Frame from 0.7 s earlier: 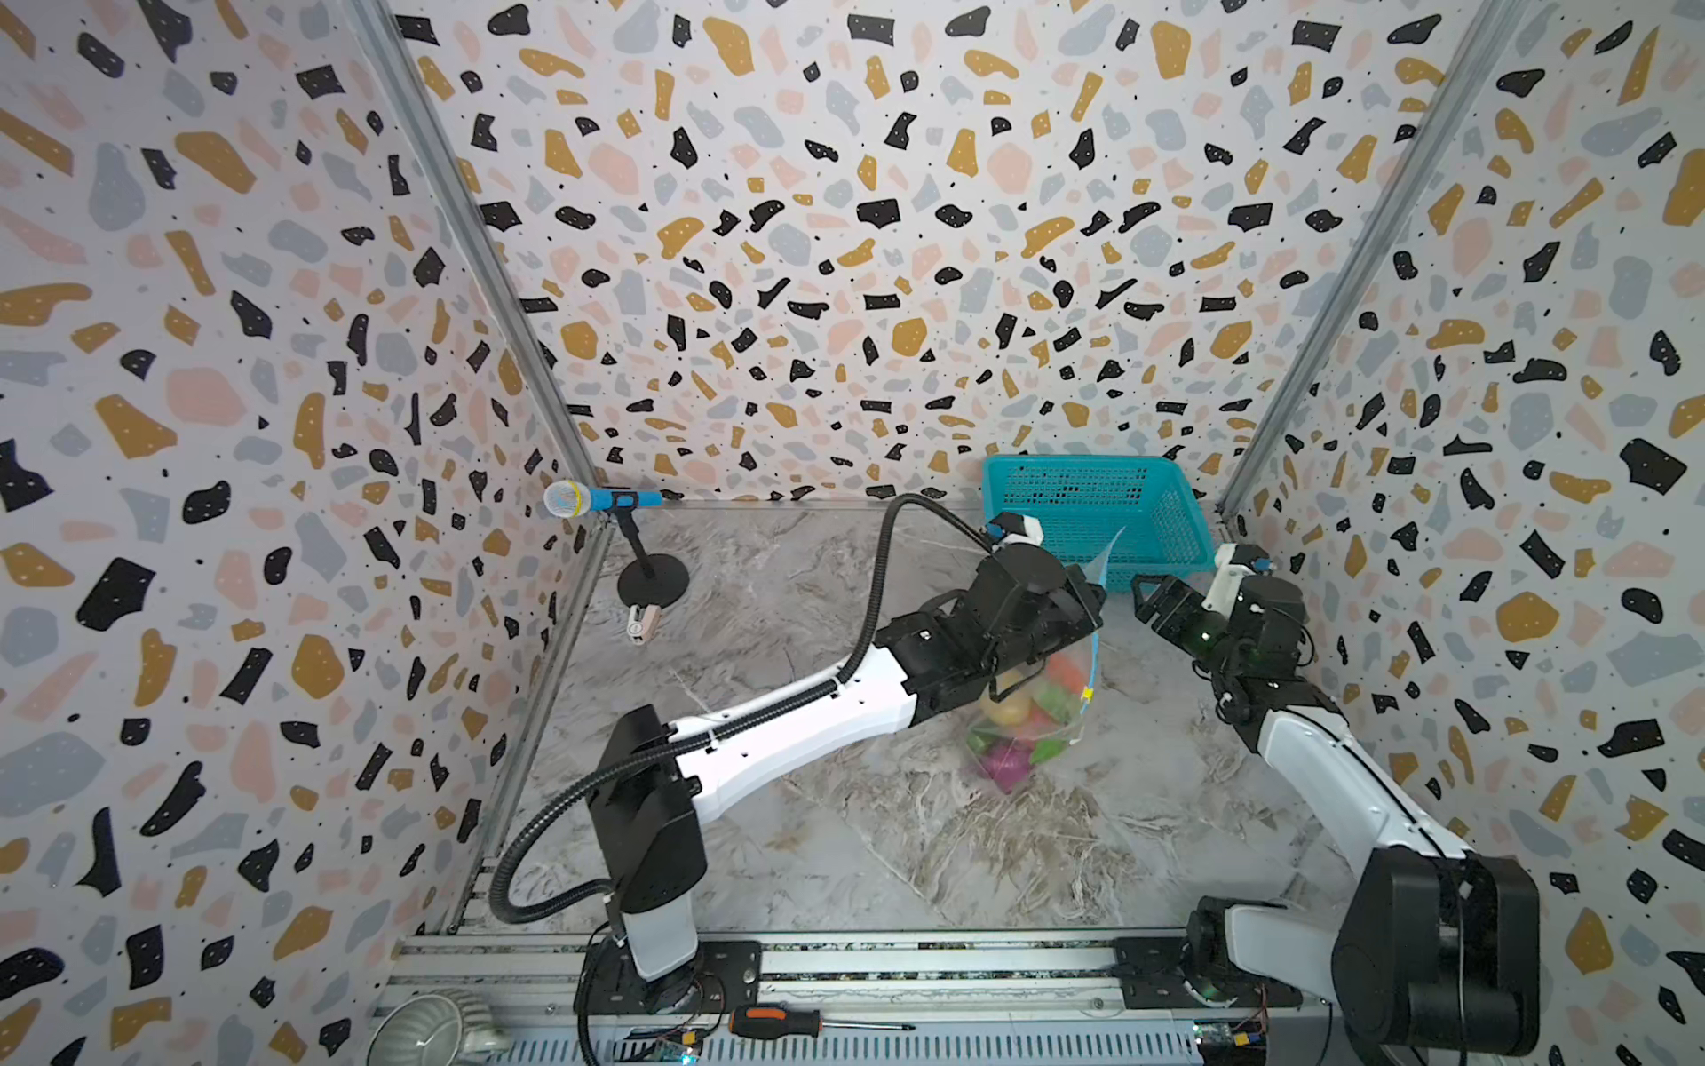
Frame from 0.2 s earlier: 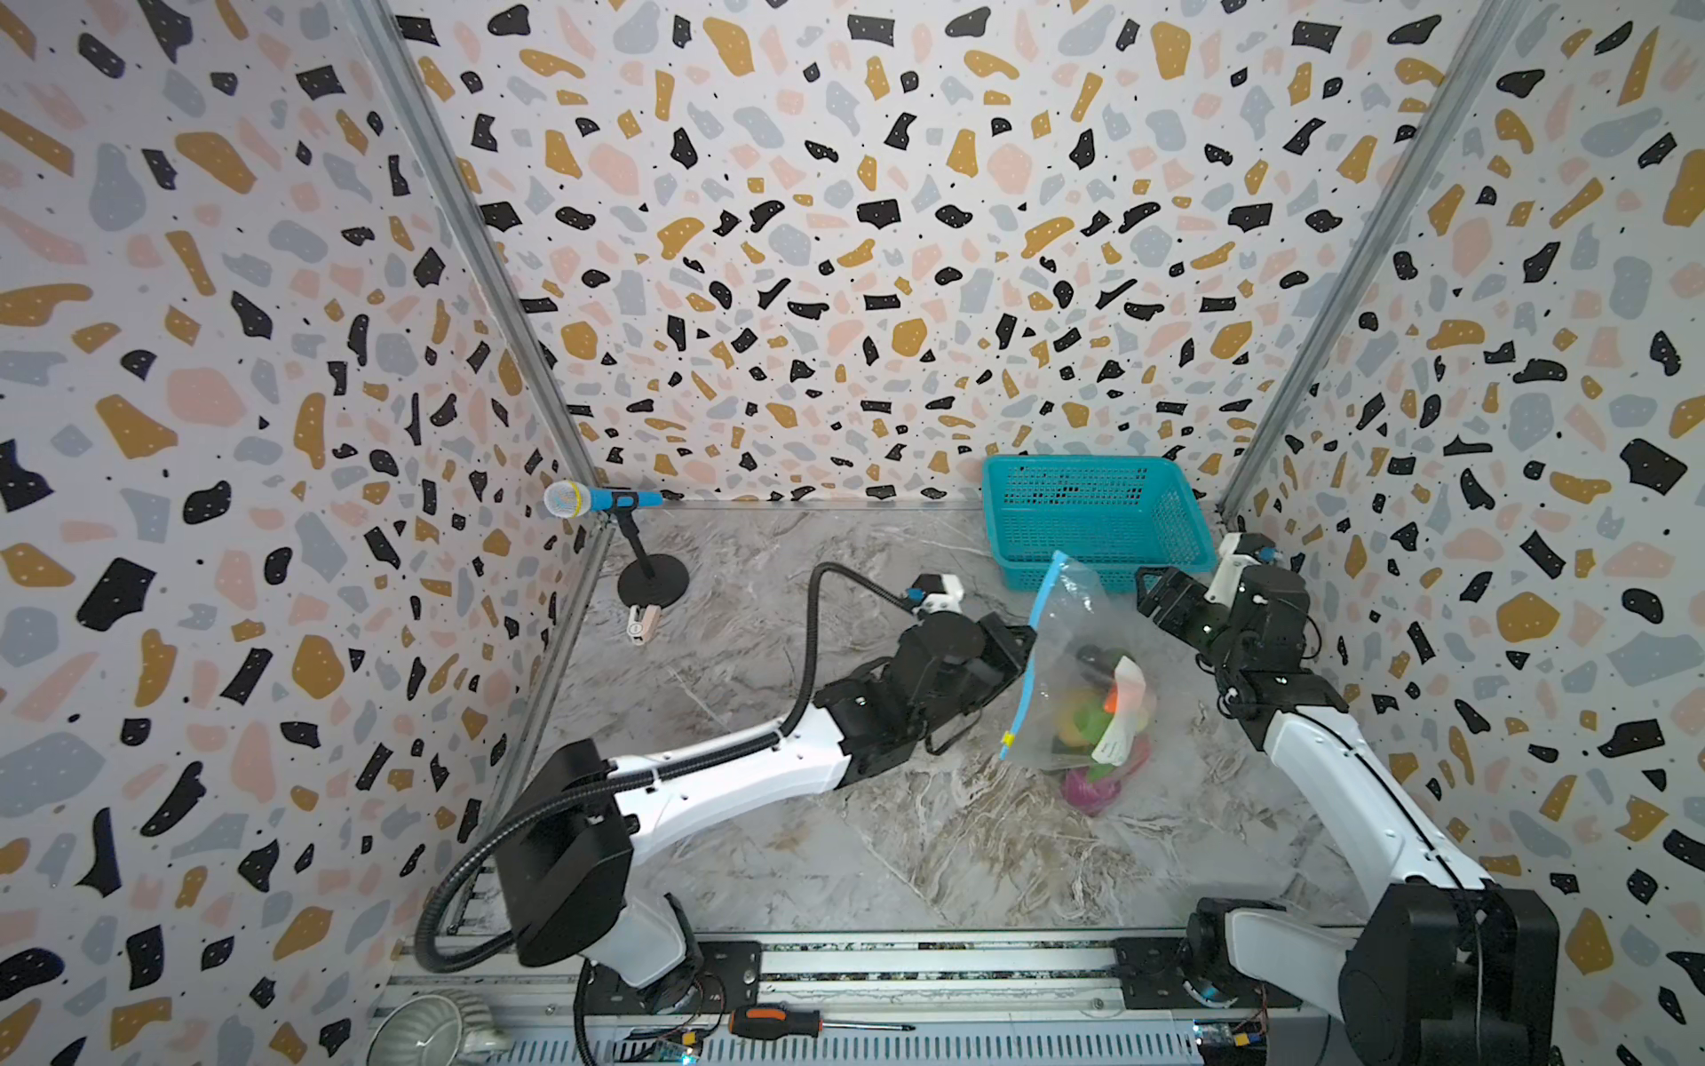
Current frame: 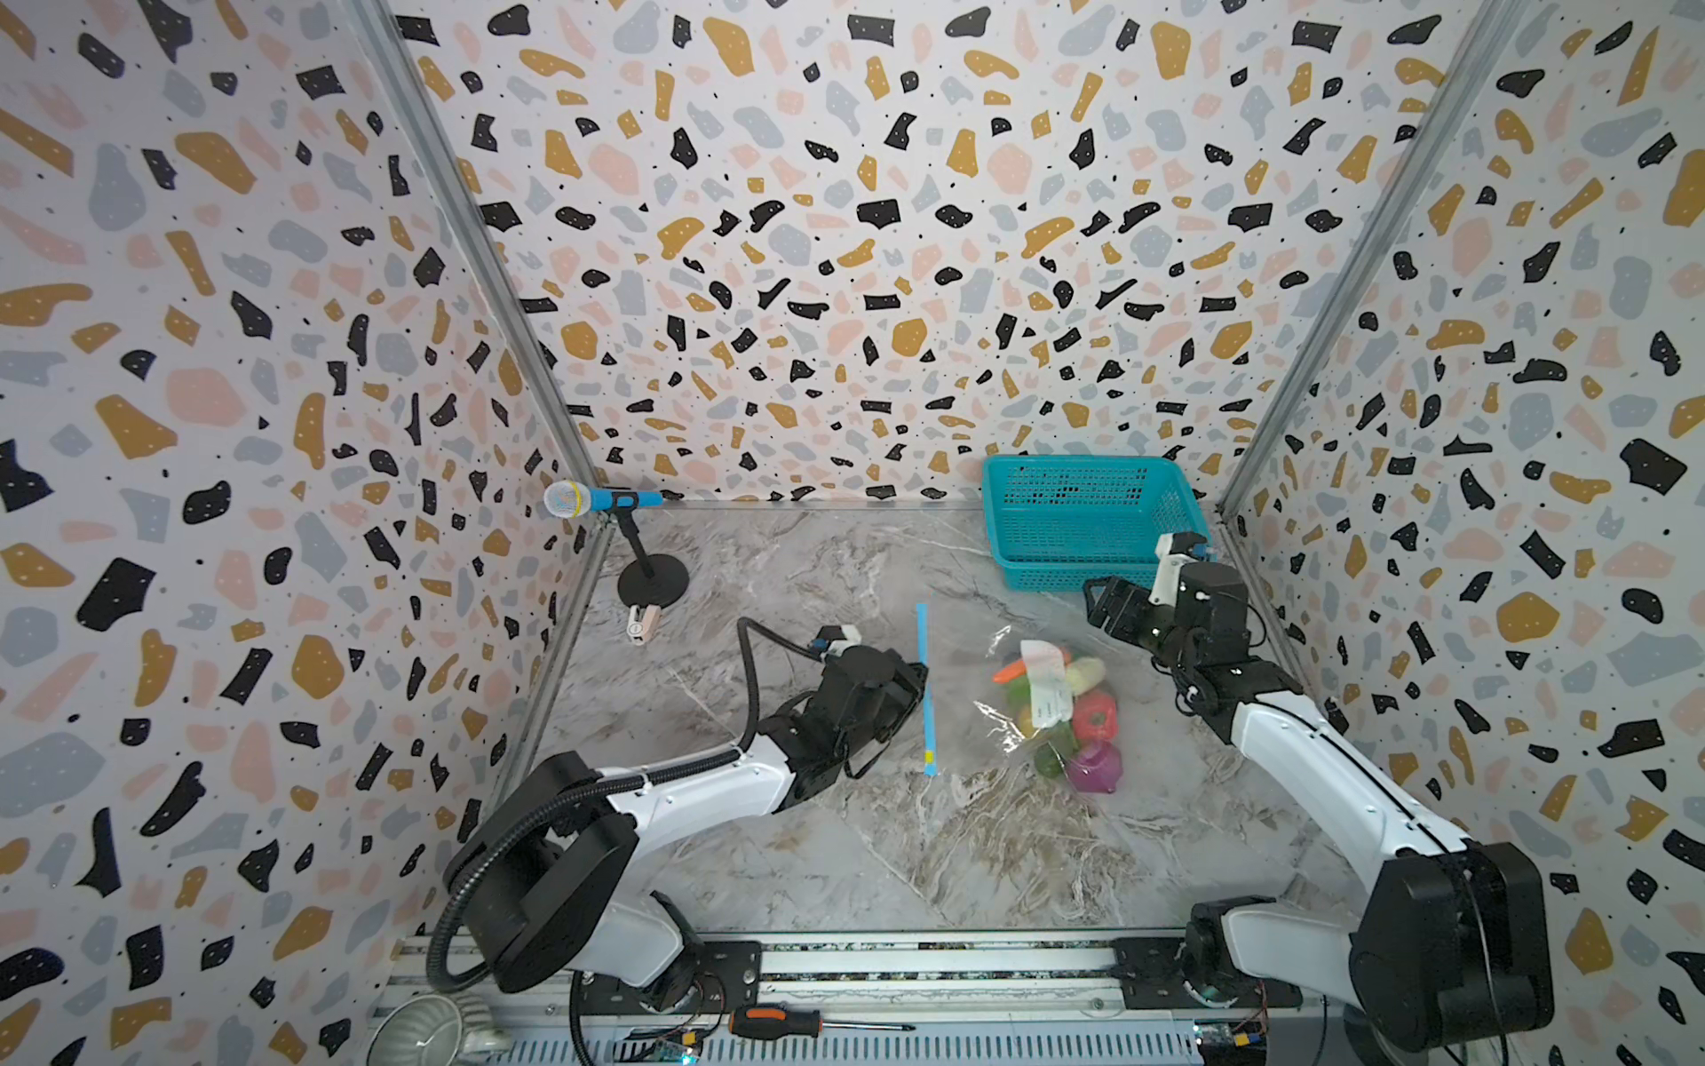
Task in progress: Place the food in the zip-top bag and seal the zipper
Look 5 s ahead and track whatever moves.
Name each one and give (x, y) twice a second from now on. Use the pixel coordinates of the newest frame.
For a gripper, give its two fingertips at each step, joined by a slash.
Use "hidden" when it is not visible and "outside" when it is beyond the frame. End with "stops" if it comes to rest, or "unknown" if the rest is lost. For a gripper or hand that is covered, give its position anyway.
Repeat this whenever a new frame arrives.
clear zip-top bag of toy food: (1023, 704) (972, 712) (951, 725) stops
robot's left gripper: (931, 665)/(931, 665) (853, 679)/(853, 679) (805, 686)/(843, 666) (803, 658)/(847, 642) (746, 637)/(810, 622) (673, 659)/(740, 645) (653, 668)/(715, 655) (642, 677)/(710, 660) stops
robot's right gripper: (1087, 585)/(1131, 602) (1010, 617)/(1051, 618) (971, 691)/(1006, 683) (952, 719)/(988, 707) (1032, 648)/(1082, 633) (1097, 665)/(1150, 657) (1113, 658)/(1167, 653) stops

